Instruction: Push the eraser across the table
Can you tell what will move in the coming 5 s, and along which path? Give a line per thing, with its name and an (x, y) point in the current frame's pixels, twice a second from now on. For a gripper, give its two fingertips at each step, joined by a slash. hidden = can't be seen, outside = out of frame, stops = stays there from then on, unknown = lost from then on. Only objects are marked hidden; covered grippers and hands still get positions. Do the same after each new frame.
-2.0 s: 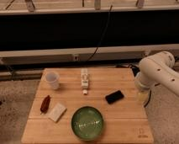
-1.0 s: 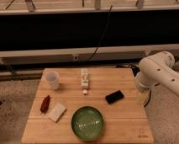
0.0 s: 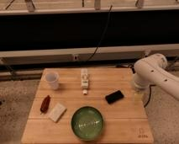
robot's right gripper: (135, 104)/(130, 84) (132, 104)/(127, 85) (130, 102)/(126, 88) (127, 98)/(126, 94) (127, 98)/(127, 97) (127, 99)/(127, 98) (127, 101)/(127, 99) (126, 102)/(125, 100) (124, 102)/(123, 101) (121, 102)/(121, 101) (119, 101)/(118, 100)

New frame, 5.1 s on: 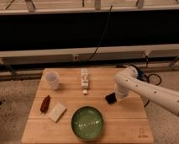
robot's right gripper: (118, 101)/(118, 100) (116, 100)/(115, 99) (114, 99)/(113, 98) (115, 95)/(115, 94) (116, 93)/(115, 92) (115, 92)/(115, 91) (115, 92)/(114, 91) (115, 92)/(114, 91) stops

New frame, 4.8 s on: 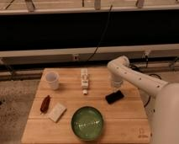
robot's right gripper: (114, 93)/(114, 92) (114, 93)/(113, 92) (114, 94)/(113, 93) (114, 94)/(113, 93) (113, 94)/(112, 93) (114, 94)/(113, 94) (113, 95)/(112, 94) (114, 95)/(113, 94) (114, 95)/(113, 95) (115, 96)/(114, 95) (115, 96)/(114, 96)

